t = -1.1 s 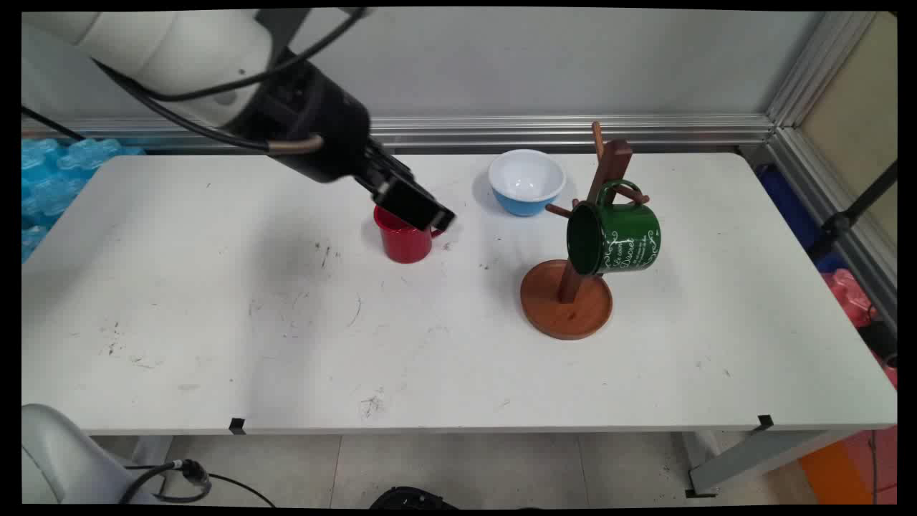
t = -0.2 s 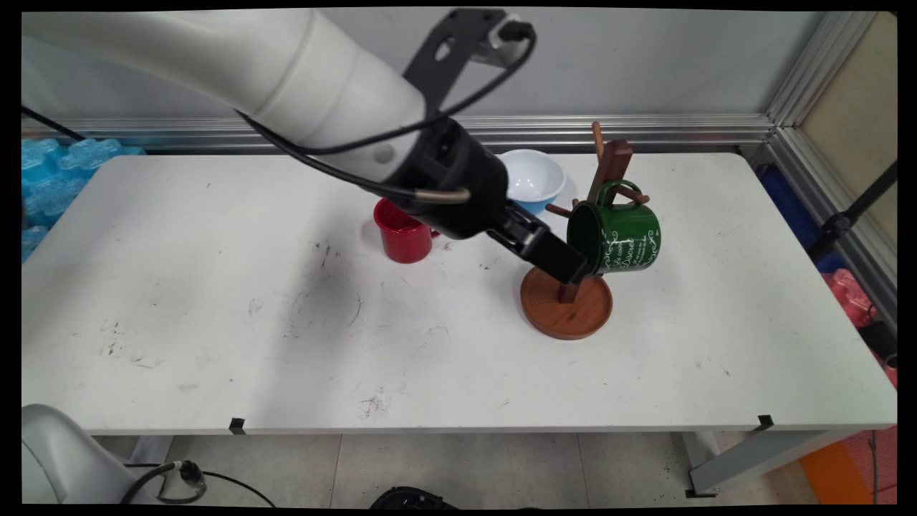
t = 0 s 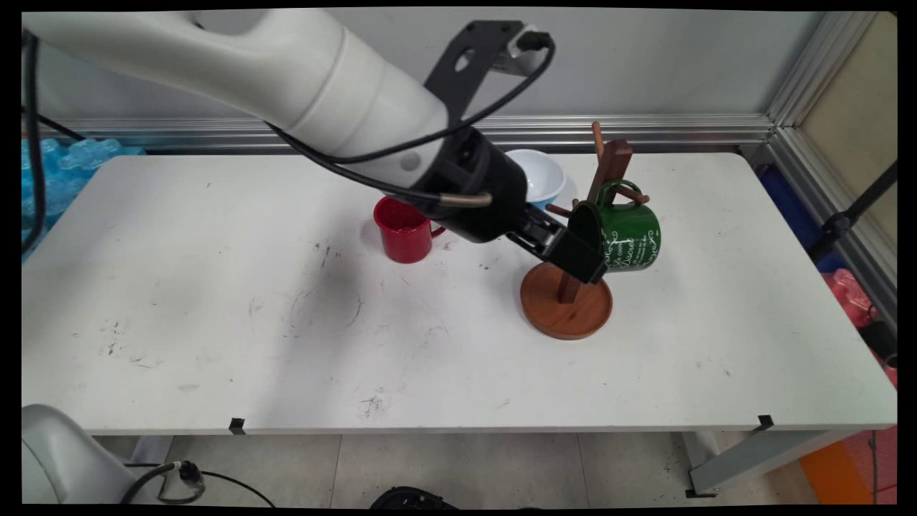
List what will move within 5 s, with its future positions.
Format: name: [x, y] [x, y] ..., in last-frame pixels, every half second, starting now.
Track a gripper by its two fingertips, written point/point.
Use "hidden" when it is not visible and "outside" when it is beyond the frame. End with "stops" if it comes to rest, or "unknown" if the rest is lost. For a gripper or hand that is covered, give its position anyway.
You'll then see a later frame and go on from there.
green mug with white lettering: [615, 235] [615, 235] [615, 235] [615, 235] [617, 235] [621, 235] [623, 234] [641, 244] [658, 254] [593, 260] [515, 266]
black robot gripper: [600, 275]/[585, 239] [626, 276]/[605, 237] [640, 276]/[618, 236] [654, 273]/[629, 234] [646, 265]/[635, 246] [639, 260]/[635, 253] [638, 259]/[633, 252] [654, 273]/[649, 265] [670, 286]/[666, 278] [603, 293]/[599, 284] [523, 298]/[520, 289]

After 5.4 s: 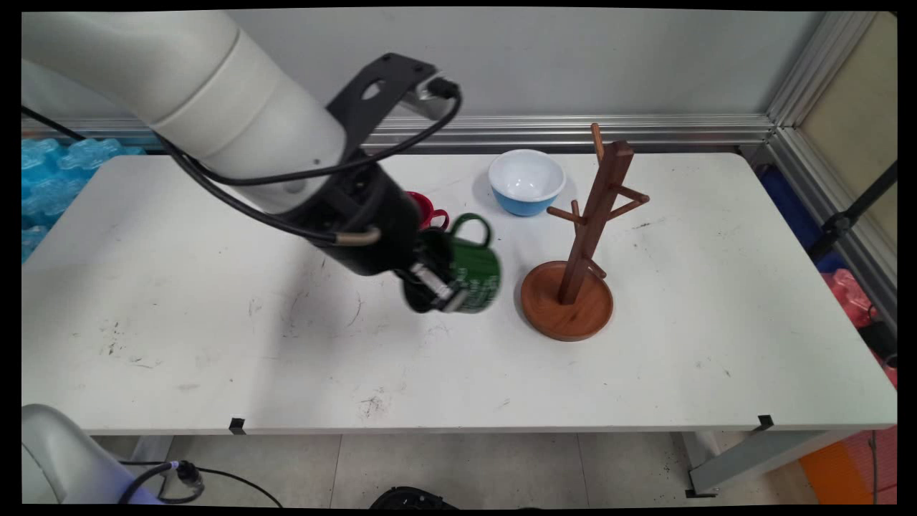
green mug with white lettering: [453, 271] [408, 273] [362, 275] [366, 286] [370, 297] [373, 305] stops
black robot gripper: [458, 302]/[457, 292] [416, 298]/[413, 290] [374, 294]/[368, 287] [384, 303]/[375, 296] [388, 313]/[379, 305] [391, 321]/[382, 314] [391, 326]/[383, 319] [391, 330]/[383, 323] [391, 332]/[383, 325] [395, 333]/[376, 312] [400, 335]/[367, 297]

